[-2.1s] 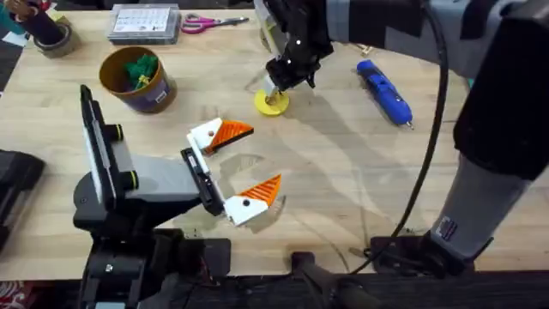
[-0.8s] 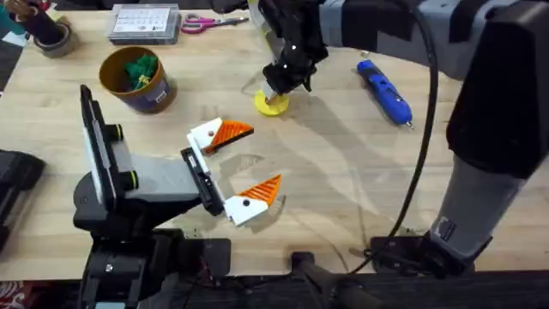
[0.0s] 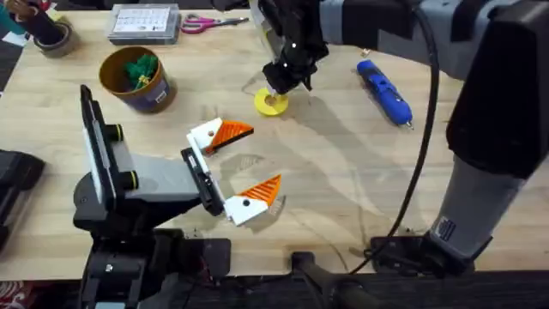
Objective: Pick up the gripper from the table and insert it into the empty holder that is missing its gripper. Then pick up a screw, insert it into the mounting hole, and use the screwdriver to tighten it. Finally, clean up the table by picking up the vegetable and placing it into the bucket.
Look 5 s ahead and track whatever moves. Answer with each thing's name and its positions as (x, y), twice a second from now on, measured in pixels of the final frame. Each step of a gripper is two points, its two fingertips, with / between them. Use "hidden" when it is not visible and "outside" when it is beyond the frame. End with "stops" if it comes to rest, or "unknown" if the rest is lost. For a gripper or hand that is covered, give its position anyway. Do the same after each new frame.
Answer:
small black screw: (274, 99) (285, 80) (292, 25) (294, 23) hidden hidden hidden hidden hidden hidden hidden
right gripper: (275, 94)/(273, 97) (285, 76)/(281, 78) (293, 20)/(290, 23) (290, 25)/(286, 28) (260, 57)/(257, 60) (237, 95)/(233, 98) (230, 107)/(226, 110) (223, 119)/(220, 122) (216, 131)/(213, 135) stops

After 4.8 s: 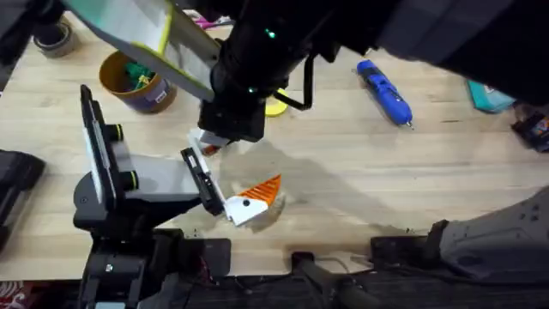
right gripper: (214, 131)/(211, 135) (214, 130)/(210, 133) (214, 130)/(210, 133) (214, 130)/(210, 134) (213, 130)/(210, 134) (214, 120)/(208, 144) (240, 82)/(223, 121) (279, 32)/(249, 70) (322, 50)/(294, 87) (329, 85)/(320, 129) (328, 86)/(325, 134)

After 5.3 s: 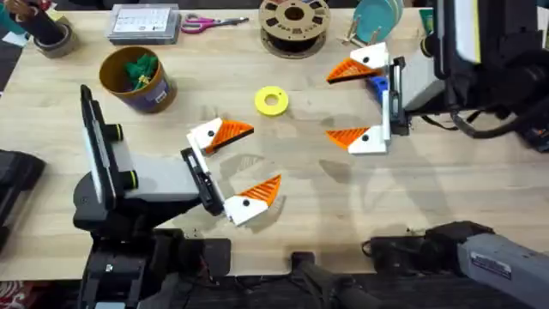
small black screw: (211, 133) (214, 139) (222, 156) stops
left gripper: (254, 130)/(280, 174) (256, 134)/(276, 167) (265, 149)/(267, 150) stops
right gripper: (327, 81)/(325, 131) (327, 79)/(325, 130) (341, 65)/(333, 109) (383, 22)/(356, 46) (407, 13)/(381, 41) (401, 27)/(379, 59) (389, 49)/(369, 80) (380, 63)/(358, 93) (376, 69)/(354, 98) (377, 74)/(358, 96) (376, 77)/(359, 93)

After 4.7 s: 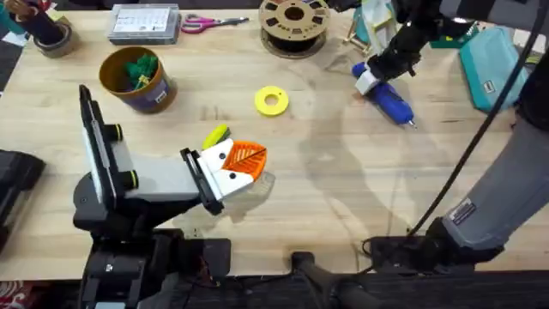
blue electric screwdriver: (383, 94) (382, 93) (396, 55) (412, 12) hidden hidden (267, 2) (245, 12) (220, 32) (214, 52) (206, 60)
right gripper: (377, 76)/(359, 95) (375, 78)/(360, 92) outside outside outside outside outside (214, 0)/(212, 0) (202, 3)/(198, 12) (202, 21)/(198, 43) (196, 45)/(190, 72)

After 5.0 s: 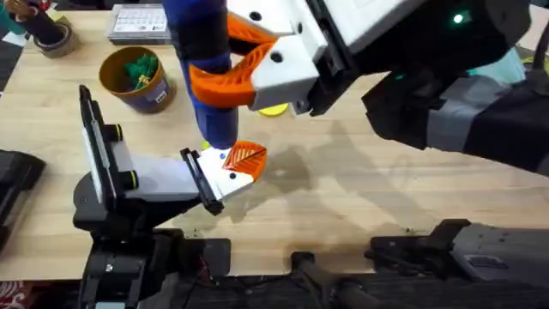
blue electric screwdriver: (206, 60) (199, 65) (194, 70) (192, 74) (192, 76) (191, 79) (190, 80) stops
right gripper: (196, 45)/(190, 72) (192, 55)/(188, 84) (189, 66)/(185, 95) (188, 73)/(183, 102) (188, 74)/(183, 104) (187, 76)/(183, 105) (186, 77)/(182, 106) (185, 77)/(180, 106) (184, 75)/(179, 104) stops

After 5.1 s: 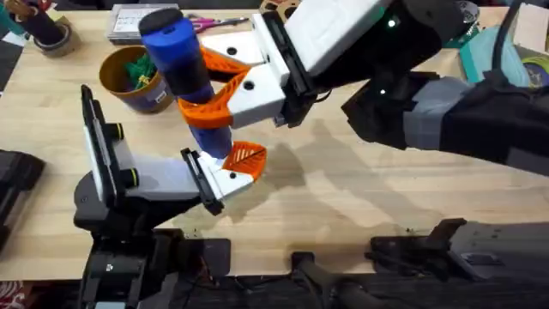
small black screw: hidden hidden (222, 156) (222, 156) (222, 156) (222, 156) (222, 156) (222, 156) (203, 128) (177, 111) hidden
blue electric screwdriver: (187, 79) (184, 59) (178, 19) (228, 27) (329, 2) (360, 31) (358, 76) (362, 81) stops
left gripper: (265, 149)/(267, 150) (265, 149)/(267, 150) (265, 149)/(267, 150) (265, 149)/(267, 150) (265, 149)/(267, 150) (265, 149)/(267, 150) (265, 149)/(267, 150) (265, 149)/(267, 150) (247, 122)/(276, 163) (218, 97)/(260, 126) (198, 80)/(246, 101)
right gripper: (183, 74)/(178, 102) (175, 51)/(171, 77) (151, 0)/(146, 3) (208, 0)/(205, 0) outside (355, 23)/(341, 41) (347, 71)/(341, 88) (352, 63)/(348, 106) (358, 29)/(353, 72) outside (384, 17)/(361, 43)

